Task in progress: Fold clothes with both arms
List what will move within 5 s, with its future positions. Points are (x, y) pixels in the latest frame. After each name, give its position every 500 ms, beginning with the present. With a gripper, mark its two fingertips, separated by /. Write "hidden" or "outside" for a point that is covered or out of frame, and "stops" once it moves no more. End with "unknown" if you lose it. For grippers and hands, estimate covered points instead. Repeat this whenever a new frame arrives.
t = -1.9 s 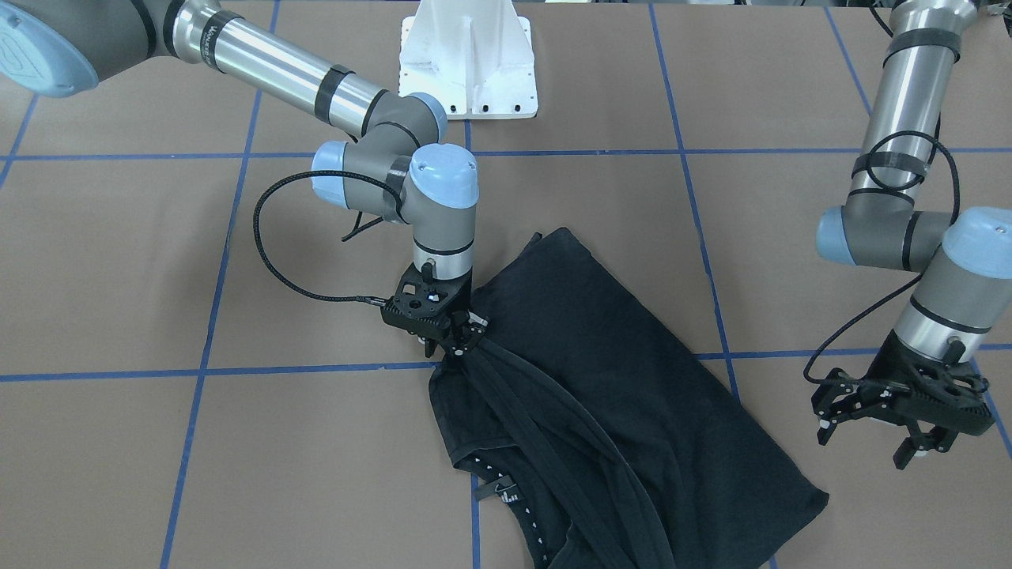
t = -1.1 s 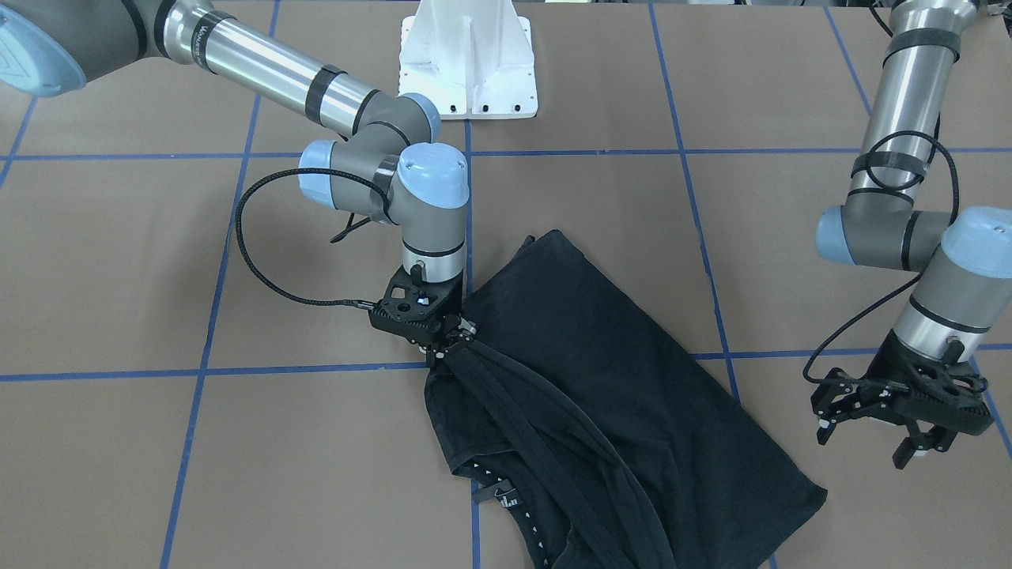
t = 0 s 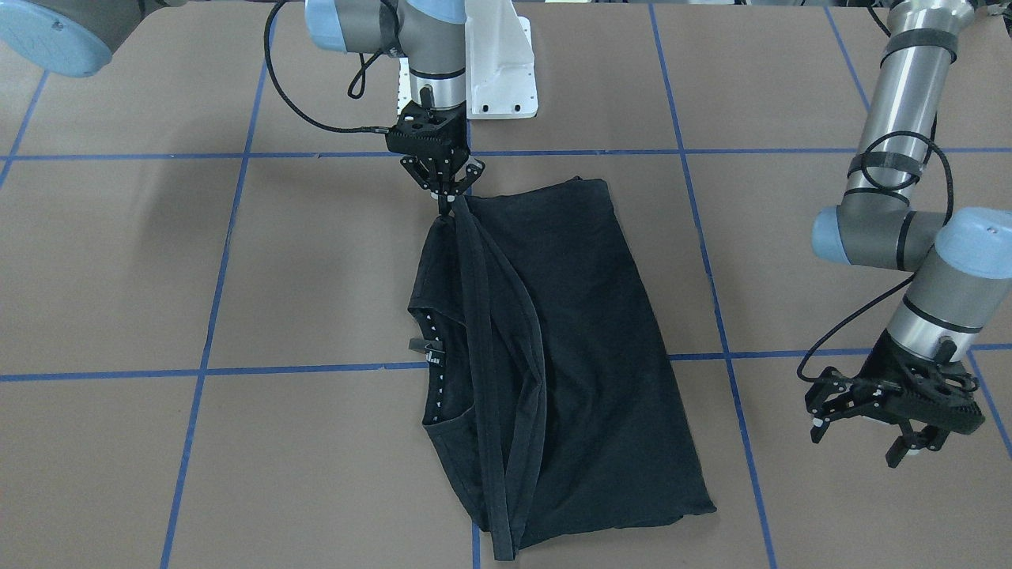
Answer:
black T-shirt: (553, 371) (552, 369) (551, 366) (550, 364) (550, 364) (550, 364) (550, 364) (550, 364) (550, 364) (547, 364) (531, 364)
robot's right gripper: (445, 213)/(445, 213) (440, 202)/(439, 202) (455, 223)/(419, 220) (522, 281)/(462, 271) (538, 307)/(485, 298) (532, 316)/(497, 310) (535, 315)/(507, 310) (521, 312)/(520, 312) (521, 311)/(521, 311) (448, 329)/(448, 329) (389, 329)/(389, 329)

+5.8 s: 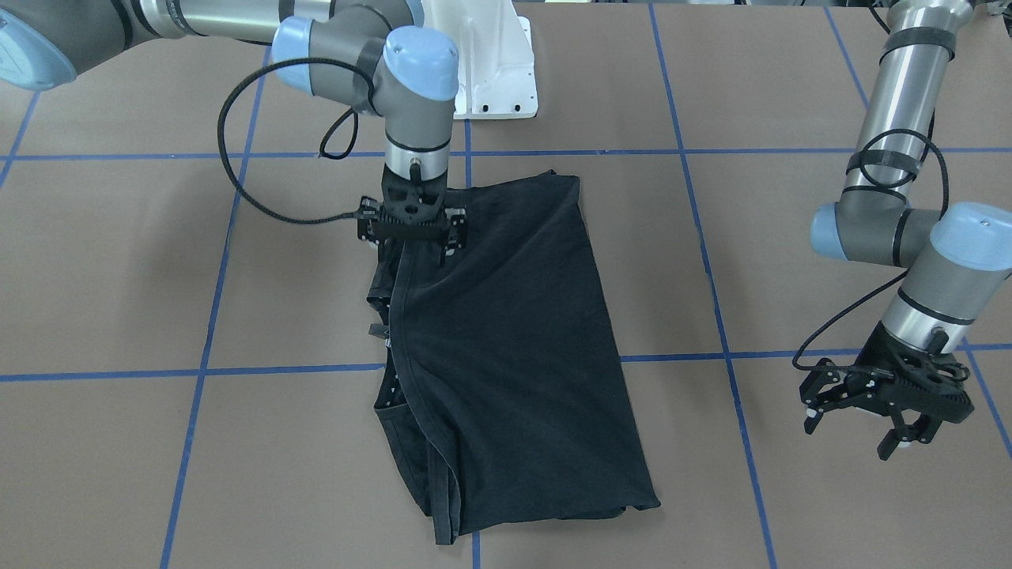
robot's right gripper: (437, 264)/(386, 260) (446, 211)/(394, 206) (433, 206)/(406, 203) (416, 205)/(409, 204) (390, 200)/(390, 200) (377, 199)/(376, 199) (401, 217)/(357, 213) (435, 289)/(372, 285) (463, 390)/(397, 387) (471, 440)/(409, 442) (455, 460)/(415, 462)

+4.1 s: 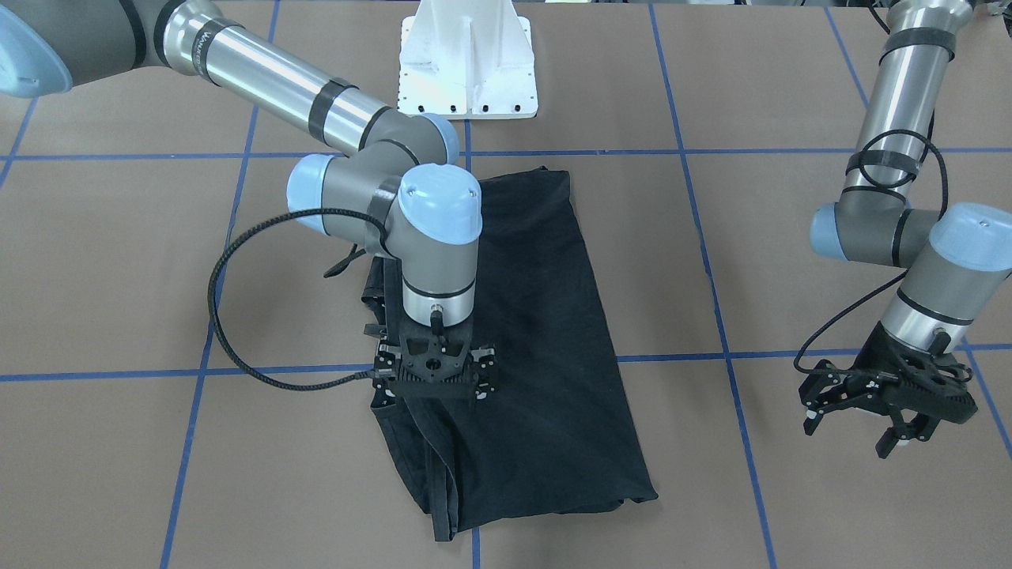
robot's left gripper: (876, 454)/(809, 432) (878, 452)/(811, 431) (881, 450)/(814, 429) (882, 449)/(815, 428) (883, 445)/(817, 425) (882, 445)/(815, 425) (878, 444)/(812, 425) (808, 401)/(750, 381) (692, 285)/(646, 261) (615, 204)/(572, 187) (597, 193)/(558, 181)
robot's right gripper: (469, 406)/(403, 404) (466, 447)/(409, 449) (458, 461)/(418, 464) (450, 464)/(450, 464) (436, 463)/(436, 463) (385, 463)/(384, 463) (398, 463)/(364, 466) (391, 405)/(324, 410) (338, 300)/(274, 308) (331, 243)/(271, 251) (336, 237)/(276, 245)

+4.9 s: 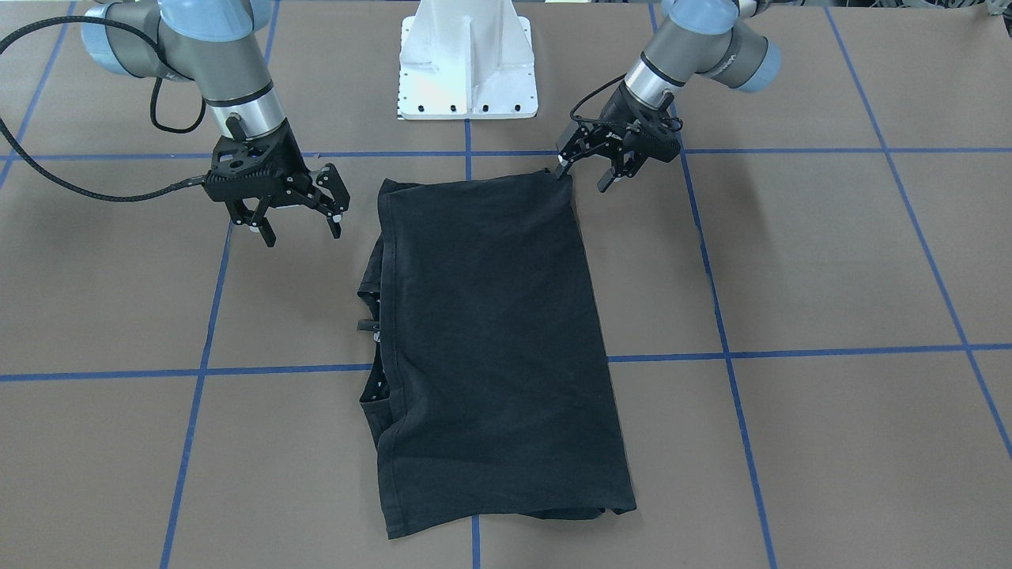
robot's left gripper: (599, 191)/(559, 179) (585, 195)/(548, 186) (569, 185)/(544, 179) (563, 183)/(547, 179) (554, 180)/(553, 180) stops
robot's right gripper: (336, 237)/(276, 245) (337, 237)/(277, 245) (338, 236)/(278, 244) (339, 235)/(279, 244) (361, 227)/(304, 232) (410, 216)/(363, 214) (419, 229)/(375, 227) (410, 241)/(371, 237) (407, 245)/(371, 241) (403, 246)/(381, 244) (396, 245)/(390, 245)

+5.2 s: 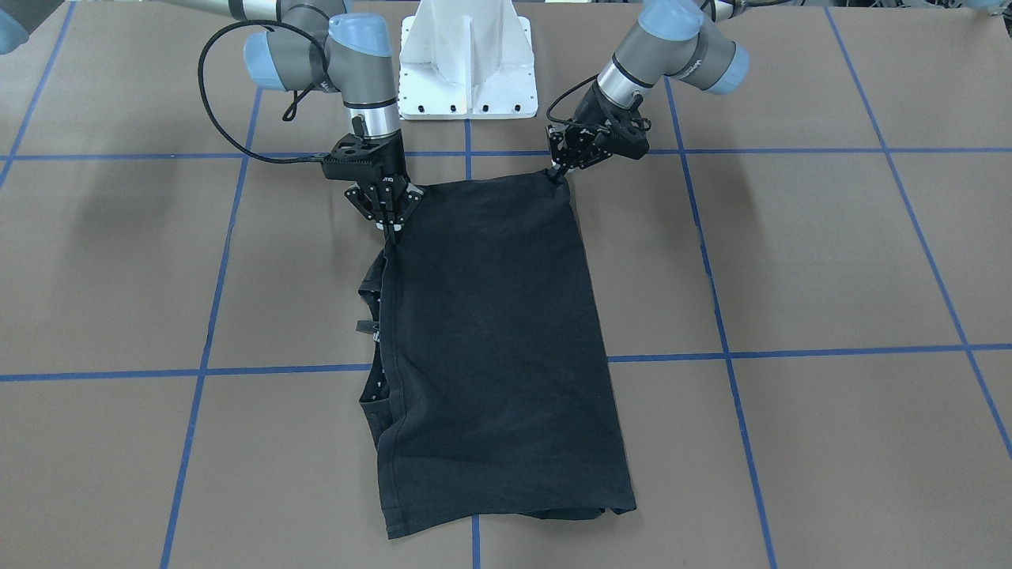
black T-shirt: (493, 356) (484, 339) (475, 322) (472, 322) (472, 325) (471, 328) (470, 344) (469, 364) (468, 378) stops
robot's left gripper: (553, 180)/(552, 180) (550, 177)/(549, 176) (542, 150)/(541, 149) (540, 129)/(539, 128) (536, 148)/(535, 147) (559, 193)/(558, 192) (579, 275)/(578, 274) (580, 340)/(578, 340) (570, 402)/(568, 402) (586, 426)/(585, 426) (620, 422)/(579, 417)
robot's right gripper: (396, 244)/(392, 244) (394, 243)/(393, 242) (392, 206)/(390, 206) (395, 182)/(393, 183) (388, 200)/(386, 200) (377, 228)/(374, 228) (375, 267)/(372, 267) (381, 315)/(378, 315) (380, 341)/(378, 340) (372, 361)/(368, 360) (390, 378)/(334, 366)

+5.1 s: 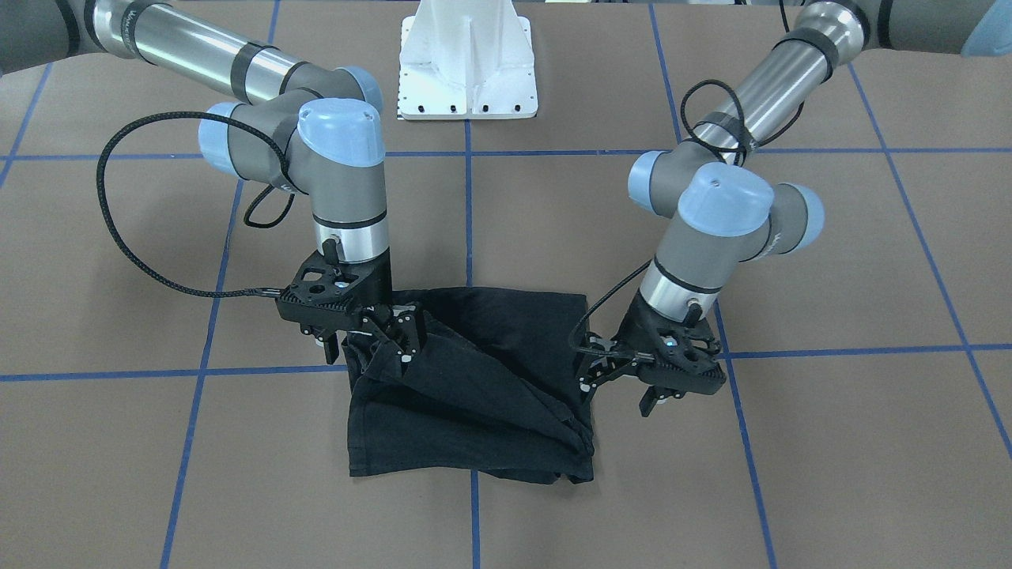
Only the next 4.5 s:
robot's left gripper: (633, 415)/(585, 407) (690, 378)/(629, 360) (694, 376)/(633, 358) (695, 377)/(634, 359) (699, 376)/(639, 360) (700, 376)/(641, 359) (702, 376)/(642, 360) (702, 376)/(642, 360) (703, 374)/(643, 359) (728, 343)/(665, 327)
robot's right gripper: (397, 374)/(337, 363) (448, 335)/(386, 331) (445, 316)/(396, 331) (430, 322)/(396, 340) (409, 344)/(404, 347) (378, 382)/(377, 383) (398, 437)/(394, 439) (391, 449)/(345, 473) (388, 445)/(324, 481) (353, 415)/(283, 448)

